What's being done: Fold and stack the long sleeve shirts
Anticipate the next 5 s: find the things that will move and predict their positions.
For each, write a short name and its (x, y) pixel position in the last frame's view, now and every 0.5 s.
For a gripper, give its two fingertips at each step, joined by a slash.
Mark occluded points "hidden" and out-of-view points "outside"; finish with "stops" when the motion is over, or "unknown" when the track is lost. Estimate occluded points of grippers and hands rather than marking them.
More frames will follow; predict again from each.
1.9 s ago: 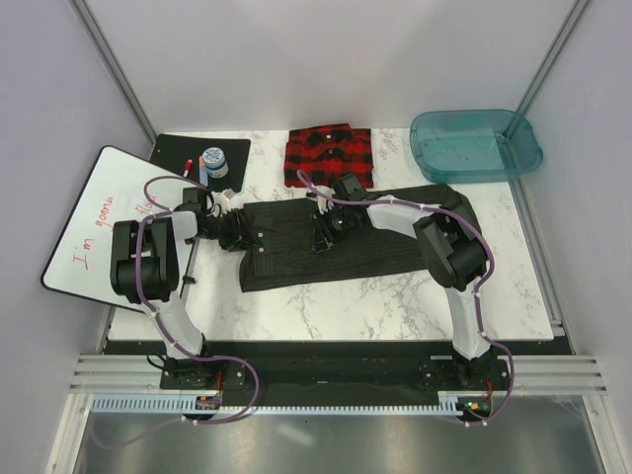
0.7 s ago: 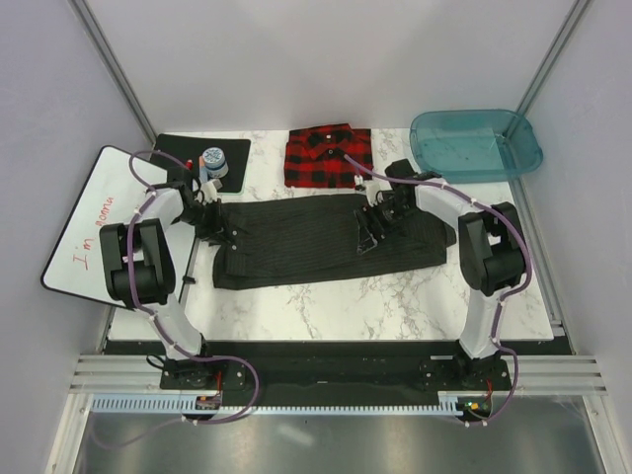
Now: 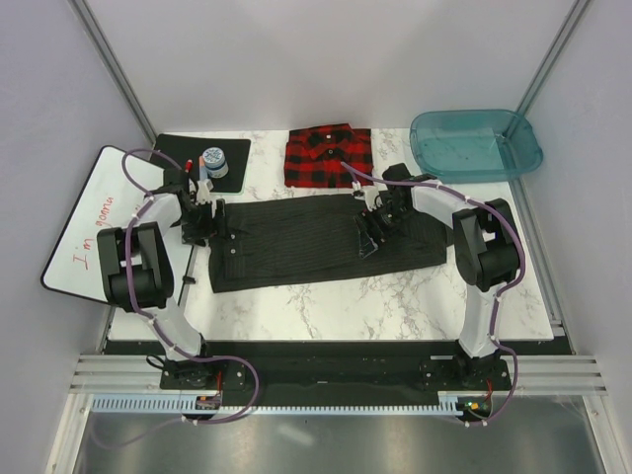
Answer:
dark pinstriped shirt: (329, 241) (329, 241) (330, 242) (323, 239) (327, 237) (342, 238) (352, 237) (354, 237) (354, 237) (355, 242) (362, 264)
robot's left gripper: (207, 244)/(232, 239) (217, 243)/(236, 239) (234, 244)/(240, 242) (229, 239)/(229, 239) (252, 225)/(252, 225) (289, 217)/(289, 217) (310, 221)/(311, 221) (328, 219)/(339, 215) (311, 208)/(317, 207) (298, 243)/(298, 243) (341, 282)/(341, 282)
robot's right gripper: (361, 256)/(375, 247) (361, 256)/(375, 248) (361, 256)/(375, 248) (364, 255)/(378, 246) (369, 250)/(383, 242) (368, 252)/(383, 245) (368, 252)/(383, 245) (368, 252)/(382, 245) (374, 242)/(388, 235) (387, 233)/(400, 229) (407, 243)/(418, 239)

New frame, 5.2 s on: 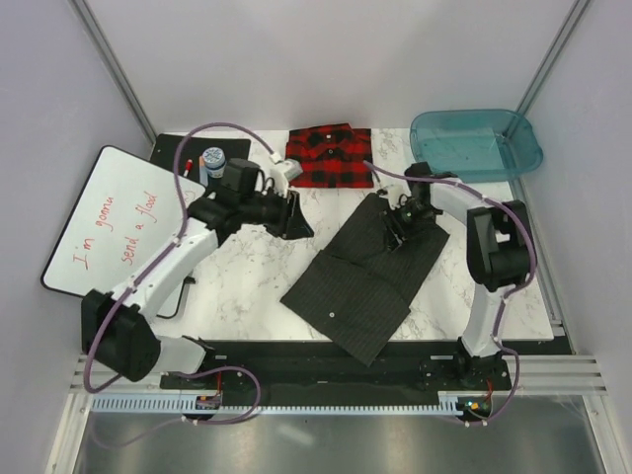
dark pinstriped shirt: (367, 276) (349, 270) (331, 263) (319, 259) (319, 259) (324, 264) (343, 277) (351, 282) (349, 280) stops
robot's left gripper: (306, 230)/(315, 235) (261, 231)/(281, 241) (262, 237)/(278, 250) (276, 259)/(286, 267) (297, 291)/(303, 296) (257, 217)/(268, 222) (254, 232)/(264, 233) (293, 229)/(301, 232) (303, 230)/(310, 230) (297, 248)/(307, 255) (308, 273)/(318, 284)
robot's right gripper: (389, 252)/(399, 247) (338, 241)/(345, 232) (349, 205)/(361, 192) (359, 252)/(370, 245) (369, 269)/(379, 261) (320, 257)/(327, 249) (347, 299)/(349, 288) (387, 232)/(393, 226) (373, 227)/(379, 223) (392, 241)/(404, 233) (390, 290)/(402, 287)

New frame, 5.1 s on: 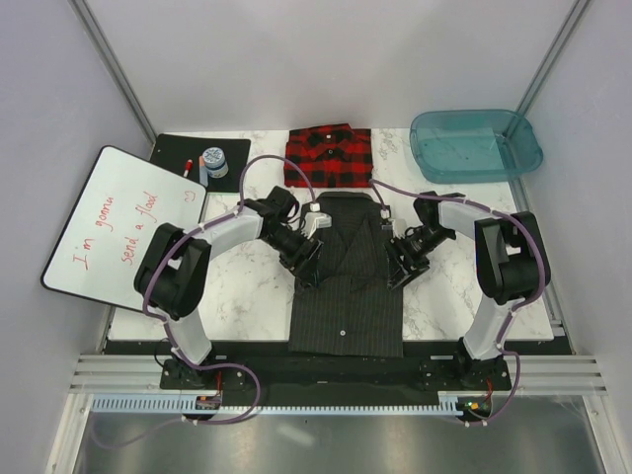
dark pinstriped shirt: (347, 277) (347, 277) (346, 277) (345, 271) (345, 267) (345, 266) (346, 266) (342, 266) (342, 266) (341, 274) (342, 302)
robot's left gripper: (308, 275)/(318, 286) (309, 280)/(319, 291) (313, 289)/(313, 289) (308, 281)/(308, 281) (308, 268)/(308, 268) (286, 241)/(298, 259) (308, 308)/(306, 337) (332, 319)/(329, 338) (332, 322)/(331, 330) (333, 338)/(333, 338) (338, 343)/(338, 343)
robot's right gripper: (388, 288)/(400, 285) (389, 292)/(396, 289) (385, 289)/(385, 289) (381, 276)/(381, 276) (382, 271)/(382, 271) (386, 258)/(395, 252) (337, 287)/(340, 284) (330, 285)/(332, 283) (330, 284)/(332, 283) (327, 296)/(330, 293) (339, 224)/(344, 217)

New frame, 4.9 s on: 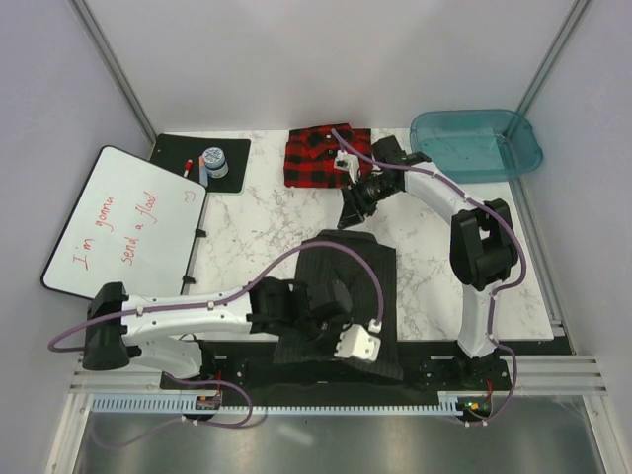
dark pinstriped shirt: (341, 304) (349, 281) (348, 271) (347, 272) (344, 267) (343, 265) (343, 265) (341, 258) (340, 251) stops
robot's left gripper: (335, 354)/(335, 354) (348, 258)/(348, 258) (347, 233)/(347, 233) (342, 240)/(342, 240) (341, 230)/(341, 233) (303, 184)/(308, 200) (299, 224)/(306, 236) (303, 228)/(303, 228) (300, 222)/(302, 224) (337, 198)/(343, 211) (380, 254)/(388, 263)
robot's right gripper: (337, 229)/(341, 223) (343, 241)/(346, 238) (344, 243)/(345, 241) (344, 248)/(345, 247) (345, 239)/(349, 235) (377, 204)/(386, 195) (375, 233)/(383, 224) (377, 231)/(377, 231) (370, 225)/(374, 222) (412, 214)/(415, 215) (395, 266)/(395, 266)

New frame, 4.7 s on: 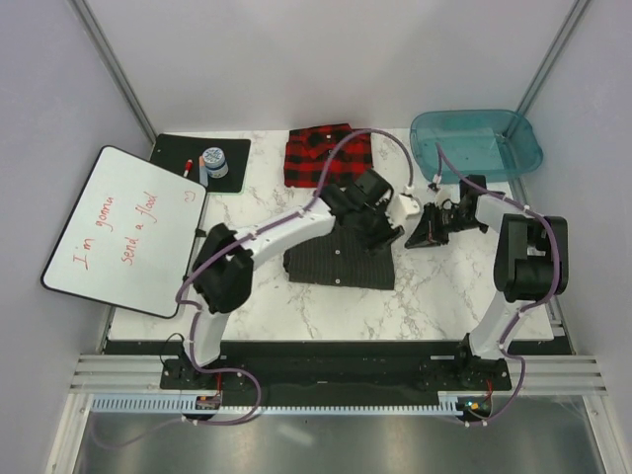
robot's left gripper: (377, 237)/(383, 251) (371, 254)/(381, 261) (370, 251)/(382, 258) (382, 256)/(397, 268) (378, 262)/(383, 266) (381, 259)/(384, 262) (380, 261)/(386, 266) (381, 265)/(381, 265) (375, 260)/(375, 260) stops
robot's right gripper: (406, 244)/(407, 245) (381, 271)/(381, 271) (393, 263)/(394, 264) (399, 260)/(401, 263) (398, 260)/(400, 262) (395, 258)/(397, 261) (395, 258)/(397, 261) (393, 260)/(395, 262) (385, 257)/(386, 259) (377, 260)/(379, 264) (374, 261)/(377, 266)

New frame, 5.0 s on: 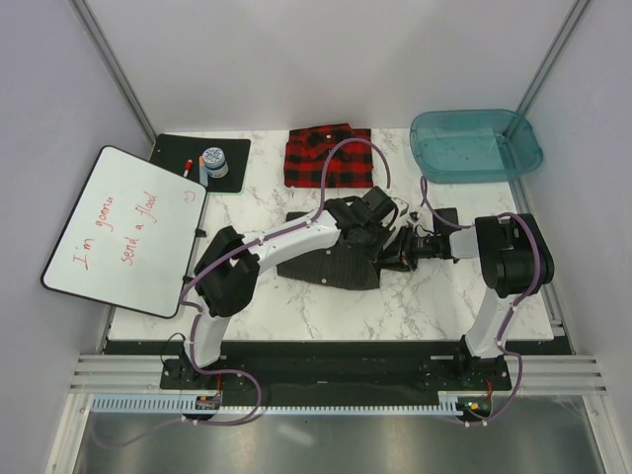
robot's left gripper: (374, 258)/(374, 258) (374, 260)/(374, 260) (351, 251)/(360, 256) (270, 225)/(288, 227) (278, 241)/(291, 241) (287, 245)/(289, 245) (286, 246)/(286, 246) (285, 246)/(285, 246) (286, 246)/(286, 246) (288, 254)/(288, 254) (280, 249)/(290, 247)
robot's right gripper: (374, 261)/(377, 266) (370, 261)/(371, 262) (372, 261)/(372, 261) (373, 264)/(373, 264) (373, 266)/(373, 266) (374, 267)/(374, 267) (376, 266)/(376, 266) (382, 271)/(382, 271) (383, 268)/(383, 268) (382, 259)/(382, 259) (399, 241)/(408, 243)

